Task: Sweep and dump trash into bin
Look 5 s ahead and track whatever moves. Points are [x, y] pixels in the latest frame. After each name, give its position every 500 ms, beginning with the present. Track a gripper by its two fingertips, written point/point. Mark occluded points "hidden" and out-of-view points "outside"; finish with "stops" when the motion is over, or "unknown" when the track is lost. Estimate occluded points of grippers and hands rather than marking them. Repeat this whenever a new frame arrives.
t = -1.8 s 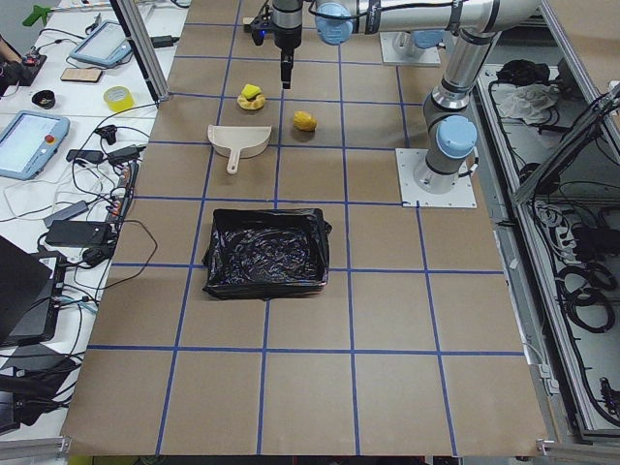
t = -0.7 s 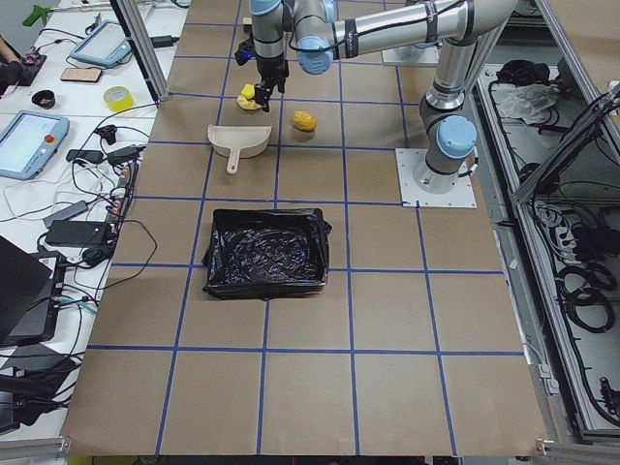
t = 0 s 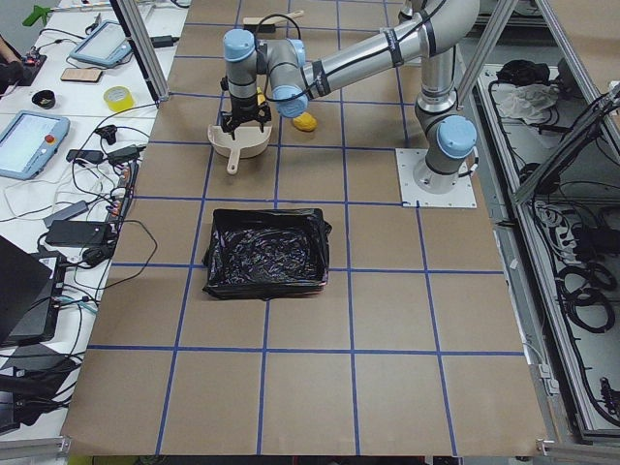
hand brush with black bristles: [268, 22] [268, 22] [268, 22] [268, 22] [268, 22] [268, 21] [267, 19] [265, 27] [262, 36] [259, 44] [262, 56]
robot's left gripper: [237, 138]/[262, 130] [224, 146]/[250, 142] [222, 150]/[248, 147] [221, 154]/[247, 151] [224, 157]/[249, 154] [226, 159]/[251, 155] [228, 161]/[252, 158] [235, 161]/[246, 160] stops
robot's right gripper: outside [284, 13]/[284, 0] [286, 21]/[285, 9] [288, 25]/[287, 14] [288, 27]/[288, 17] [289, 26]/[288, 21] [288, 23]/[288, 19] [284, 23]/[284, 20] [282, 38]/[281, 34] [282, 51]/[282, 47] [287, 64]/[287, 60]

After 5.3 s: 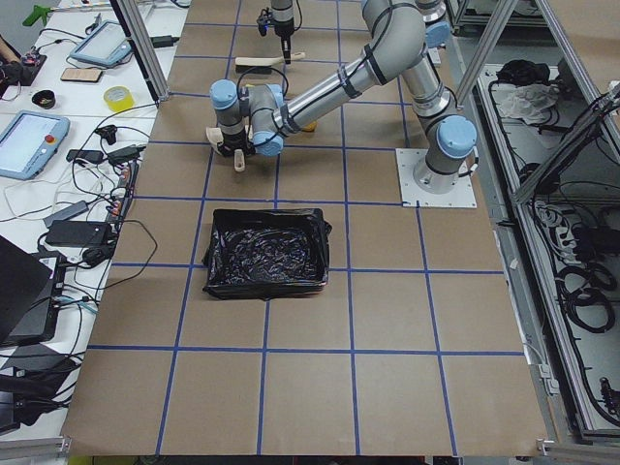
beige dustpan: [237, 142] [237, 142] [237, 142] [237, 142] [238, 142] [240, 143] [247, 150] [255, 157] [272, 154] [289, 152] [292, 151]
hand brush with black bristles: [264, 63] [264, 83] [262, 98] [262, 107] [262, 102] [264, 95] [273, 85] [283, 77] [297, 91] [312, 104] [312, 112]
yellow and green sponge: [251, 92] hidden hidden [248, 124] [249, 126] [251, 130] [257, 138] [264, 145] [282, 143] [300, 142] [302, 141]
curved pale croissant: hidden hidden hidden [250, 133] [251, 135] [253, 138] [258, 146] [265, 153] [282, 151] [300, 149] [302, 148]
robot's left gripper: [240, 161]/[243, 160] [240, 161]/[243, 160] [240, 161]/[242, 160] [240, 160]/[242, 160] [240, 160]/[242, 160] [239, 160]/[242, 159] [241, 166]/[244, 166] [256, 176]/[259, 176] [281, 173]/[284, 173] [291, 170]/[294, 169] [291, 169]/[294, 169]
robot's right gripper: [288, 73]/[288, 69] [286, 89]/[286, 85] [284, 106]/[285, 102] [280, 122]/[282, 118] [282, 125]/[284, 121] [285, 107]/[286, 103] [291, 82]/[292, 77] [310, 82]/[310, 78] [322, 90]/[322, 85] [334, 105]/[335, 101] [336, 121]/[337, 117]

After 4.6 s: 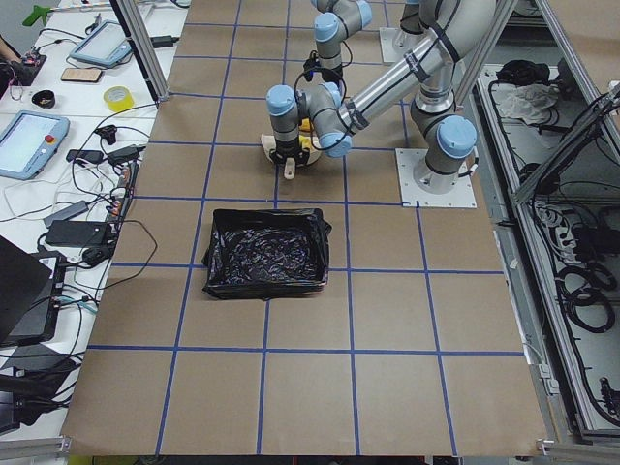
beige dustpan: [292, 151] [292, 151] [292, 151] [286, 150] [279, 148] [272, 147] [259, 150] [252, 169] [259, 211] [267, 248] [276, 252]
hand brush with black bristles: [314, 106] [311, 113] [309, 121] [301, 107] [293, 86] [284, 65] [275, 37] [268, 18] stops
yellow and green sponge: [302, 141] [302, 141] [302, 141] [293, 142] [280, 144] [268, 145] [255, 153] [250, 172] [261, 211] [271, 244] [268, 243]
yellow-orange bread roll: [306, 123] hidden hidden hidden hidden [264, 130] [253, 133] [245, 151] [253, 193] [261, 229] [262, 233]
robot's left gripper: [291, 169]/[294, 169] [291, 169]/[294, 169] [292, 170]/[294, 170] [288, 170]/[291, 170] [286, 170]/[288, 170] [276, 169]/[279, 169] [265, 171]/[268, 170] [274, 202]/[277, 200] [288, 244]/[291, 242] [300, 271]/[304, 269] [295, 270]/[298, 269]
robot's right gripper: [335, 108]/[336, 103] [335, 123]/[337, 119] [330, 135]/[332, 131] [330, 133]/[332, 128] [324, 113]/[325, 108] [307, 66]/[308, 62] [294, 32]/[295, 28] [289, 21]/[290, 17] [288, 22]/[288, 18] stops

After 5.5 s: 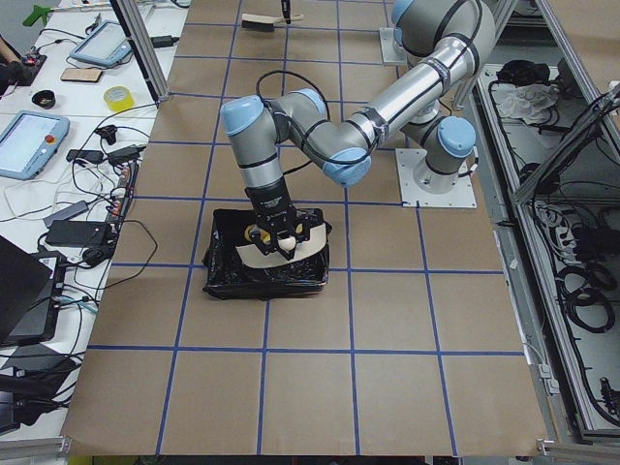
beige dustpan: [283, 246] [264, 207] [245, 168] [230, 137] [228, 133] [232, 138] [237, 143] stops
robot's left gripper: [290, 263]/[294, 261] [266, 248]/[270, 247] [230, 193]/[234, 193] [227, 165]/[230, 165] [227, 157]/[230, 157] [228, 163]/[231, 163] [234, 162]/[236, 162] [231, 161]/[246, 159] [231, 141]/[254, 135] [247, 110]/[268, 96] [268, 80]/[282, 64]
robot's right gripper: [288, 27]/[288, 23] [287, 26]/[287, 18] [286, 19]/[286, 8] outside outside [295, 4]/outside [295, 3]/outside [296, 1]/outside stops

